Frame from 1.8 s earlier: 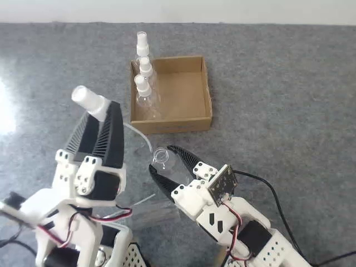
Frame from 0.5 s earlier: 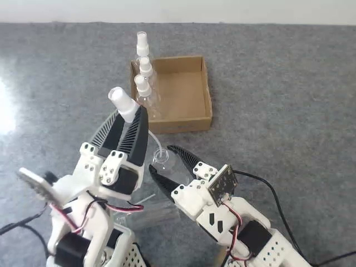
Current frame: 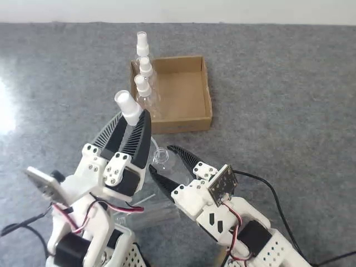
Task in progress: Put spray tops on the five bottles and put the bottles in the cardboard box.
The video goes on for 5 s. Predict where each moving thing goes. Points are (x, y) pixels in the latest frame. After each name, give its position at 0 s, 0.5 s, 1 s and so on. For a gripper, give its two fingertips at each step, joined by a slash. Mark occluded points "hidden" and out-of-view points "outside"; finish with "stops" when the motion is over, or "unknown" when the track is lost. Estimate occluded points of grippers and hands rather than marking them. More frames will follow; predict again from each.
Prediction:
white spray top with dip tube: (134, 114) (135, 115) (146, 118) (156, 121) (164, 124) (168, 128) (171, 132) (172, 135) (170, 138) (169, 140) (168, 142)
clear plastic bottle: (173, 169) (177, 164) (180, 163) (183, 161) (187, 160) (189, 158) (189, 158) (188, 158) (187, 158) (186, 159) (183, 159)
left gripper: (125, 111)/(146, 110) (126, 111)/(147, 110) (136, 113)/(157, 114) (147, 115)/(168, 118) (156, 119)/(176, 123) (161, 123)/(180, 128) (165, 127)/(182, 132) (161, 126)/(180, 133) (151, 123)/(174, 130) (143, 121)/(168, 128) (125, 114)/(153, 119)
right gripper: (150, 165)/(167, 147) (155, 160)/(173, 142) (157, 158)/(175, 141) (159, 157)/(177, 139) (163, 156)/(182, 138) (165, 155)/(183, 136) (165, 154)/(182, 134) (164, 154)/(182, 134) (163, 154)/(181, 135) stops

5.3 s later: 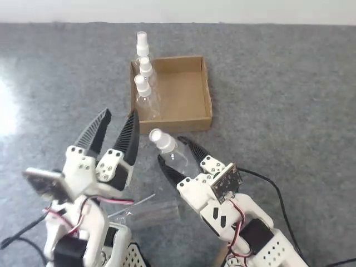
white spray top with dip tube: (166, 144) (163, 147) (163, 148) (159, 155) (163, 153) (169, 148) (169, 147) (170, 147) (175, 149) (180, 154) (180, 157)
clear plastic bottle: (181, 160) (179, 164) (179, 165) (176, 170) (178, 168) (182, 164) (181, 163) (181, 161) (179, 157) (177, 155) (174, 154)
left gripper: (108, 108)/(135, 109) (126, 111)/(150, 112) (132, 109)/(157, 111) (135, 108)/(160, 112) (115, 107)/(141, 108) (90, 105)/(116, 102) (109, 113)/(134, 112) (131, 118)/(154, 122) (146, 122)/(168, 128) (152, 124)/(174, 132) (145, 126)/(167, 131)
right gripper: (159, 155)/(177, 137) (155, 159)/(174, 141) (153, 161)/(173, 142) (151, 166)/(169, 146) (155, 164)/(173, 145) (161, 160)/(179, 142) stops

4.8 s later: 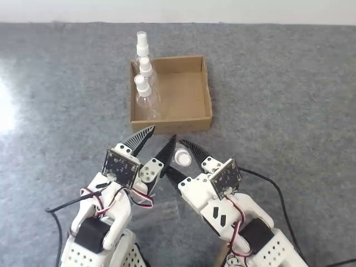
white spray top with dip tube: (182, 157) (181, 157) (186, 155) (193, 151) (199, 147) (207, 137) (206, 124) (194, 96) (188, 76) (184, 59) (179, 56)
clear plastic bottle: (176, 154) (175, 154) (181, 153) (188, 149) (194, 145) (195, 129) (190, 109) (189, 95) (187, 86) (185, 77) (180, 75)
left gripper: (155, 126)/(176, 134) (120, 122)/(143, 123) (88, 122)/(111, 119) (87, 131)/(108, 127) stops
right gripper: (161, 157)/(179, 140) (162, 158)/(181, 142) (169, 156)/(187, 142) (176, 151)/(195, 139) (181, 146)/(201, 135) (185, 131)/(208, 117) (182, 115)/(207, 100) (174, 92)/(198, 80) (172, 77)/(196, 69) (172, 65)/(195, 60) (169, 63)/(192, 58)

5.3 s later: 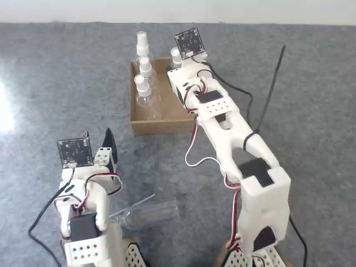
white spray top with dip tube: (177, 60) (184, 53) (187, 51) (190, 49) (194, 49) (195, 48) (196, 49) (196, 46) (195, 50) (194, 53) (197, 51)
clear plastic bottle: (179, 77) (184, 73) (187, 72) (189, 70) (192, 70) (193, 72) (194, 72) (194, 71) (194, 73) stops
right gripper: (169, 67)/(191, 60) (173, 60)/(196, 56) (176, 58)/(198, 55) (178, 57)/(201, 54) (181, 57)/(203, 55) (182, 72)/(204, 66) (184, 74)/(205, 67) (188, 80)/(210, 72) (185, 82)/(209, 74) (182, 85)/(209, 76) (181, 86)/(209, 76)

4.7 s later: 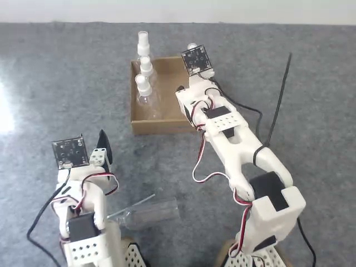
left gripper: (81, 134)/(102, 130) (81, 134)/(101, 130) (81, 134)/(102, 130) (81, 134)/(101, 130) (68, 135)/(89, 129) (57, 137)/(77, 129) stops
right gripper: (180, 86)/(209, 76) (182, 87)/(211, 77) (180, 89)/(210, 79) (170, 100)/(203, 87) (165, 126)/(197, 107) (160, 161)/(183, 132) (157, 199)/(167, 160) (159, 219)/(161, 177) (161, 223)/(163, 181) (163, 225)/(165, 186) (164, 220)/(163, 196)

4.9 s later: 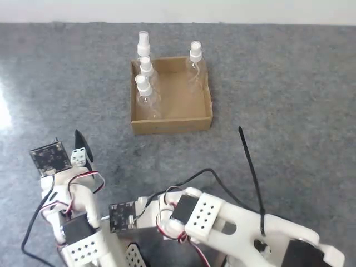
clear plastic bottle: hidden (156, 195) (172, 180) (184, 174) (184, 168) hidden hidden hidden hidden hidden hidden
right gripper: (162, 224)/(162, 199) (170, 206)/(170, 182) (184, 191)/(186, 168) (196, 186)/(199, 163) (195, 183)/(199, 160) (189, 181)/(193, 158) (183, 181)/(187, 156) (180, 178)/(187, 141) (177, 178)/(185, 139) stops

